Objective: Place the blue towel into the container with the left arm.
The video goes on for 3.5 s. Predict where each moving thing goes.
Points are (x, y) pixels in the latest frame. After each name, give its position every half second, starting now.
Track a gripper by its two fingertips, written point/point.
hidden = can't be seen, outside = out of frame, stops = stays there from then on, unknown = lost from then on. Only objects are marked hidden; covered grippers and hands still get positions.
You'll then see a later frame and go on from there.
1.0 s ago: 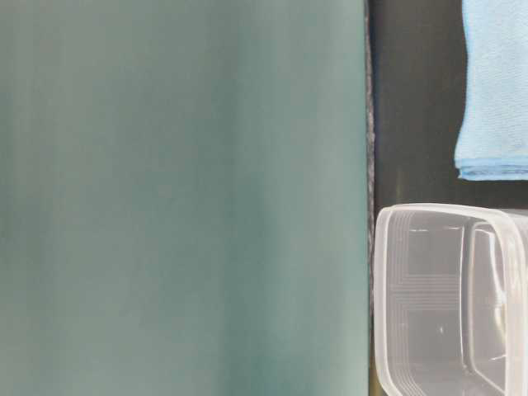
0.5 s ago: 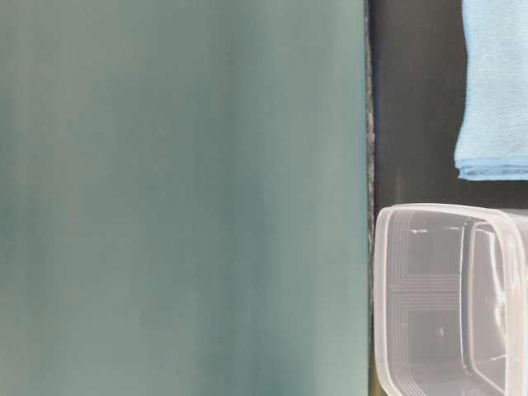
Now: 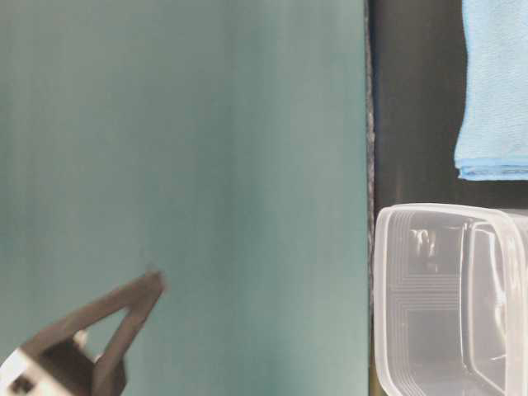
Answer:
blue towel: (497, 87) (497, 87) (497, 87) (497, 87) (497, 73) (324, 76) (250, 209) (293, 297)
robot gripper: (162, 279)/(157, 274) (231, 151)/(228, 144) (344, 116)/(342, 106) (458, 83)/(457, 69) (526, 45)/(526, 35) (300, 55)/(298, 50) (217, 207)/(215, 203) (264, 304)/(262, 300)

